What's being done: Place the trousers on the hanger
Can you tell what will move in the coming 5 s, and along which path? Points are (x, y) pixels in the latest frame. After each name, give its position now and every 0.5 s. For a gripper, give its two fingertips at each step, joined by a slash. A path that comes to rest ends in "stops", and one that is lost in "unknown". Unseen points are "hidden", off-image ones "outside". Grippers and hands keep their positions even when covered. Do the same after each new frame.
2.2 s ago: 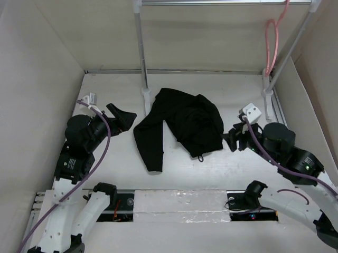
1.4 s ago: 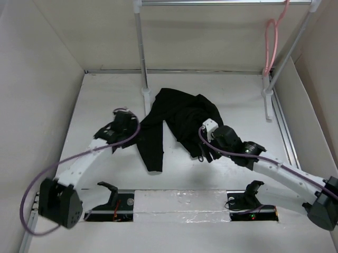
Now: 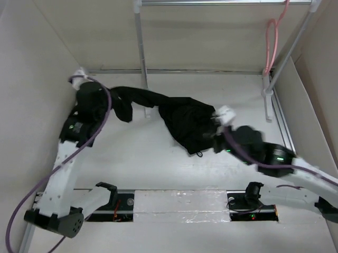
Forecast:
black trousers: (175, 114) (160, 121) (159, 125) (161, 125) (159, 126) (155, 136) (153, 142) (153, 141) (156, 135) (156, 137) (160, 148)
robot's left gripper: (116, 94)/(117, 93) (100, 88)/(102, 87) (107, 91)/(108, 90) (110, 95)/(112, 94) (111, 93)/(112, 92) (108, 86)/(109, 85) (112, 87)/(113, 87) (119, 87)/(120, 86) (118, 65)/(119, 64) (77, 80)/(78, 79) (84, 93)/(85, 92)
robot's right gripper: (204, 132)/(204, 132) (189, 146)/(197, 137) (184, 135)/(191, 128) (198, 135)/(206, 129) (182, 133)/(182, 133) (173, 155)/(176, 147) (207, 139)/(216, 135) (202, 138)/(205, 137) (216, 102)/(216, 102) (231, 157)/(231, 157) (229, 148)/(243, 143)

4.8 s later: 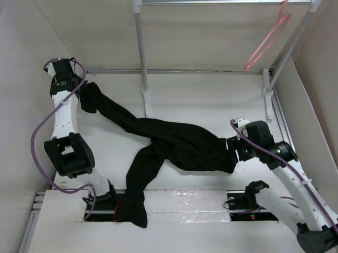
black trousers: (160, 148) (161, 149) (161, 149) (169, 135) (178, 136) (176, 145) (180, 142) (182, 141) stops
robot's left gripper: (83, 87)/(83, 86) (86, 94)/(87, 93) (89, 98)/(90, 97) (93, 90)/(94, 89) (85, 88)/(86, 87) (85, 119)/(93, 106) (83, 136)/(90, 121) (97, 139)/(104, 129) (96, 109)/(97, 108) (88, 143)/(90, 136) (94, 151)/(95, 144)
robot's right gripper: (229, 156)/(239, 152) (226, 133)/(236, 130) (219, 138)/(225, 137) (237, 103)/(237, 103) (264, 106)/(264, 106) (263, 110)/(263, 110) (273, 97)/(273, 97) (275, 98)/(275, 98) (274, 96)/(274, 96) (267, 93)/(267, 93) (264, 93)/(264, 93)

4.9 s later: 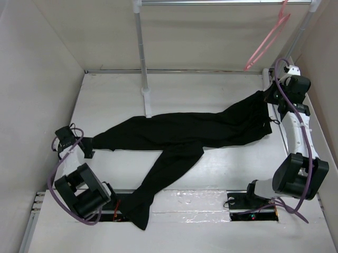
black trousers: (182, 140) (182, 140) (181, 134) (179, 136) (180, 134) (176, 136) (176, 136) (176, 136) (176, 136) (176, 134) (177, 121)
robot's left gripper: (93, 151)/(94, 143) (94, 144)/(94, 142) (72, 68)/(73, 66) (86, 126)/(86, 125) (83, 127)/(83, 125) (90, 111)/(97, 96) (107, 113)/(115, 101) (105, 109)/(113, 96) (98, 91)/(109, 78) (100, 103)/(111, 89) (99, 94)/(111, 81)
robot's right gripper: (264, 93)/(264, 93) (263, 93)/(263, 93) (269, 75)/(269, 75) (269, 94)/(269, 94) (271, 92)/(271, 92) (265, 90)/(277, 94) (235, 124)/(238, 124) (195, 166)/(203, 157) (157, 181)/(158, 166) (154, 170)/(154, 170) (167, 109)/(167, 109)

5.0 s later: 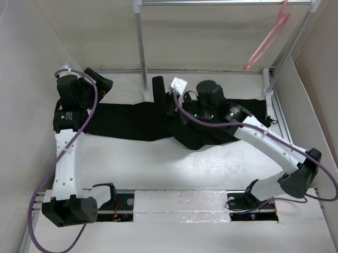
black trousers: (177, 120) (177, 129) (177, 129) (177, 129) (177, 129) (176, 129) (173, 129) (175, 122) (176, 123) (176, 123) (176, 126)
robot's left gripper: (99, 94)/(111, 81) (103, 125)/(116, 116) (157, 133)/(174, 133) (158, 138)/(172, 138) (166, 140)/(169, 140) (139, 136)/(140, 136) (99, 144)/(100, 143) (79, 113)/(80, 112) (84, 103)/(85, 102) (85, 108)/(86, 107) (84, 110)/(86, 108)
robot's right gripper: (166, 113)/(166, 113) (182, 172)/(187, 161) (210, 130)/(212, 129) (223, 137)/(226, 135) (223, 141)/(226, 139) (222, 142)/(225, 140) (219, 148)/(227, 143) (232, 140)/(245, 138) (259, 138)/(268, 145) (262, 128)/(268, 133) (266, 129)/(266, 129)

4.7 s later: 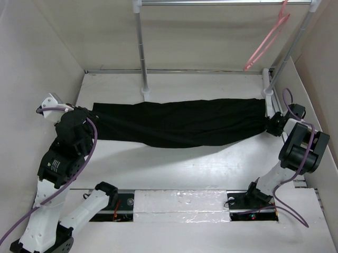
black trousers: (176, 123) (176, 128) (176, 133) (176, 136) stops
robot's left gripper: (85, 108)/(86, 107) (80, 112)/(81, 111) (65, 132)/(72, 124) (82, 128)/(96, 117) (94, 149)/(101, 137) (88, 162)/(90, 150) (88, 157)/(90, 149) (90, 156)/(90, 154) (76, 125)/(76, 124) (86, 158)/(88, 145) (87, 158)/(88, 151)
robot's right gripper: (264, 128)/(267, 130) (268, 137)/(268, 137) (275, 153)/(275, 153) (272, 153)/(272, 153) (266, 147)/(266, 147) (264, 147)/(264, 147) (263, 146)/(263, 146) (262, 145)/(262, 145) (262, 137)/(262, 137) (259, 135)/(259, 135) (260, 134)/(260, 134)

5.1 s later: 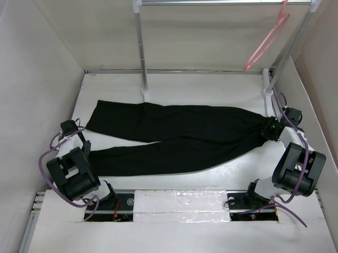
black trousers: (174, 138) (173, 131) (171, 129) (170, 128) (172, 129) (174, 130) (174, 130) (173, 129) (170, 127) (173, 123) (174, 120)
robot's left gripper: (87, 156)/(88, 153) (82, 147)/(82, 146) (69, 122)/(70, 121) (74, 136)/(75, 134) (78, 141)/(88, 129) (73, 140)/(79, 125) (88, 159)/(91, 149) (81, 140)/(82, 139) (74, 126)/(74, 125) (83, 109)/(84, 108) (88, 96)/(89, 95)
robot's right gripper: (260, 134)/(260, 134) (261, 133)/(261, 133) (259, 129)/(259, 129) (264, 128)/(264, 128) (273, 136)/(273, 136) (264, 134)/(264, 134) (263, 132)/(263, 132) (266, 144)/(266, 144) (273, 137)/(273, 137) (266, 123)/(266, 123) (264, 111)/(264, 111)

